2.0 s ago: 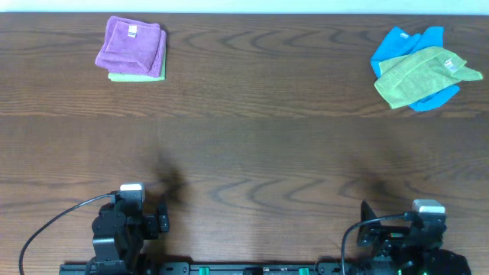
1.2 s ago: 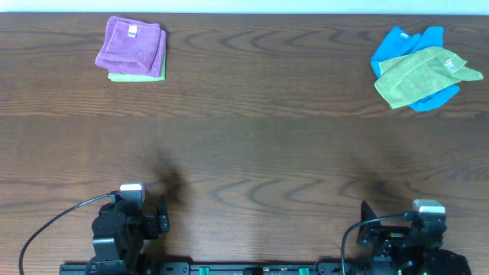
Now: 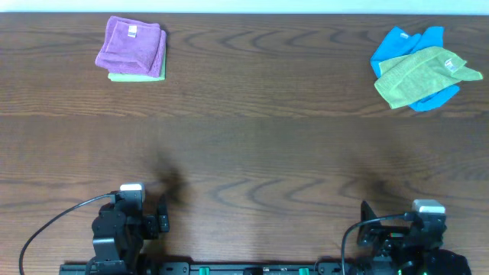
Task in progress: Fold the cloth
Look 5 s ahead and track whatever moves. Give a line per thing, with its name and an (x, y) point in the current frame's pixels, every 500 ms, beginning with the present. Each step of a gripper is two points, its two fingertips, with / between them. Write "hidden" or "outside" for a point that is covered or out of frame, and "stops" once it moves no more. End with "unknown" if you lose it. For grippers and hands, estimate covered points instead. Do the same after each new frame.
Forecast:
green cloth: (423, 76) (423, 76) (423, 76) (423, 76) (423, 76) (423, 76) (423, 76) (423, 76) (421, 76) (420, 72) (413, 71)
robot's right gripper: (364, 203)/(409, 205) (364, 203)/(409, 205) (341, 168)/(381, 162) (360, 96)/(392, 110) (411, 53)/(412, 75) (400, 66)/(395, 87) (390, 71)/(392, 97) (391, 60)/(396, 86) (392, 62)/(395, 88) (388, 77)/(389, 81) (380, 77)/(380, 77)

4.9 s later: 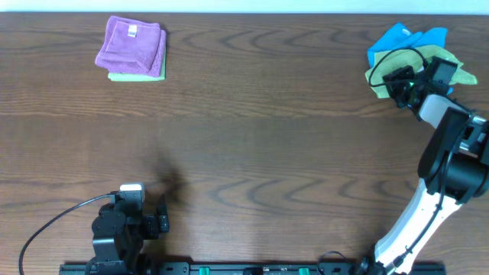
green cloth: (417, 70) (394, 74) (325, 76) (290, 96) (270, 112) (266, 117) (266, 117) (266, 117) (268, 114) (272, 110) (272, 105)
robot's right gripper: (384, 78)/(384, 78) (365, 63)/(365, 63) (307, 41)/(307, 41) (262, 90)/(262, 90) (255, 163)/(293, 160) (288, 107)/(323, 104) (302, 109)/(329, 104) (307, 75)/(329, 72) (313, 79)/(314, 79) (314, 75)/(314, 75) outside

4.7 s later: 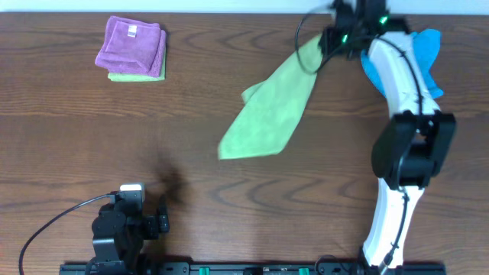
green cloth: (274, 108) (271, 103) (268, 99) (268, 99) (268, 99) (269, 100) (270, 103) (273, 106) stops
robot's left gripper: (125, 198)/(163, 198) (125, 198)/(163, 198) (125, 198)/(163, 198) (125, 198)/(163, 198) (125, 198)/(163, 198) (125, 198)/(163, 198) (125, 198)/(163, 198) (125, 198)/(163, 198) (125, 198)/(163, 198) (134, 164)/(170, 166) (147, 125)/(181, 126)
robot's right gripper: (323, 35)/(323, 35) outside (243, 86)/(279, 70) (253, 91)/(291, 80) (272, 117)/(296, 96) (272, 123)/(291, 104) (271, 137)/(282, 128) (260, 138)/(277, 131) (290, 104)/(318, 94) (319, 117)/(357, 110) (326, 109)/(369, 107)

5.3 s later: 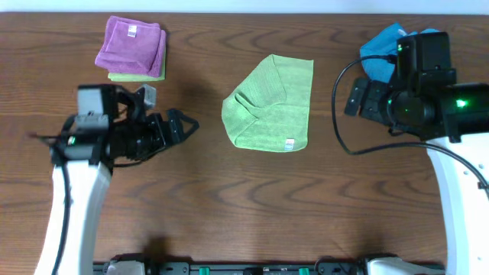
robot's left gripper: (172, 138)/(197, 124) (184, 134)/(220, 128) (188, 111)/(224, 114) (229, 117)/(261, 130) (229, 120)/(258, 135) (237, 118)/(246, 122) (234, 115)/(248, 122) (238, 117)/(246, 121) (241, 119)/(242, 119) (208, 124)/(209, 124) (191, 146)/(193, 146)
robot's right gripper: (349, 100)/(392, 114) (335, 127)/(373, 142) (329, 113)/(364, 131) (315, 136)/(337, 161) (314, 132)/(335, 157) (313, 131)/(335, 155) (300, 123)/(304, 126) (292, 136)/(292, 136) (294, 136)/(294, 136) (298, 140)/(298, 140) (299, 141)/(299, 141)

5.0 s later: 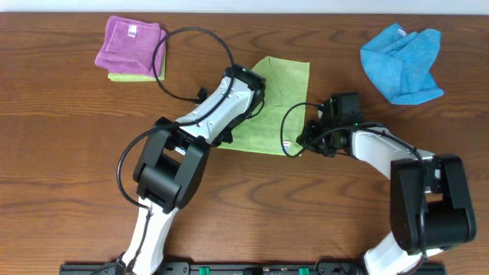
green cloth: (266, 110) (267, 111) (268, 112) (270, 112) (270, 112) (270, 112) (270, 112) (270, 112) (264, 109) (256, 107) (254, 106)
robot's left gripper: (191, 146)/(193, 146) (225, 139)/(226, 139) (260, 116)/(274, 126) (247, 86)/(274, 103) (264, 81)/(293, 97) (258, 92)/(284, 108) (263, 92)/(277, 101) (260, 90)/(261, 90) (225, 70)/(226, 70) (195, 62)/(215, 71) (176, 78)/(205, 92)
robot's right gripper: (299, 141)/(299, 141) (299, 141)/(299, 141) (299, 141)/(299, 141) (311, 136)/(313, 137) (319, 115)/(340, 126) (394, 126)/(418, 147) (393, 128)/(418, 147) (393, 128)/(418, 147) (393, 128)/(418, 147) (392, 127)/(418, 147) (366, 125)/(392, 137)

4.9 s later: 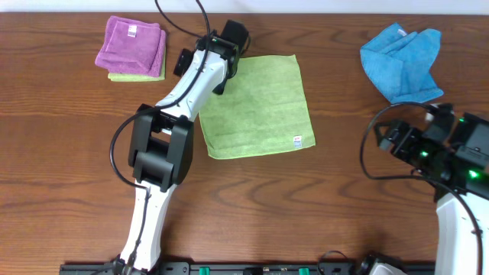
green cloth: (254, 106) (254, 106) (254, 106) (254, 106) (254, 106) (254, 106) (254, 106) (254, 106) (254, 106) (255, 110) (257, 121)
robot's left gripper: (177, 69)/(205, 83) (172, 107)/(210, 113) (168, 153)/(206, 158) (195, 168)/(228, 163) (197, 161)/(228, 153) (203, 154)/(222, 144) (208, 153)/(215, 150) (212, 155)/(212, 155) (212, 154)/(213, 154) (212, 154)/(213, 154) (215, 163)/(215, 163)
robot's right gripper: (376, 125)/(401, 140) (333, 140)/(359, 146) (331, 134)/(357, 138) (323, 133)/(345, 135) (314, 126)/(334, 128) (299, 131)/(318, 133) (301, 131)/(322, 134) (302, 131)/(323, 135) (300, 135)/(317, 140) (308, 140)/(308, 140) (318, 156)/(318, 156)

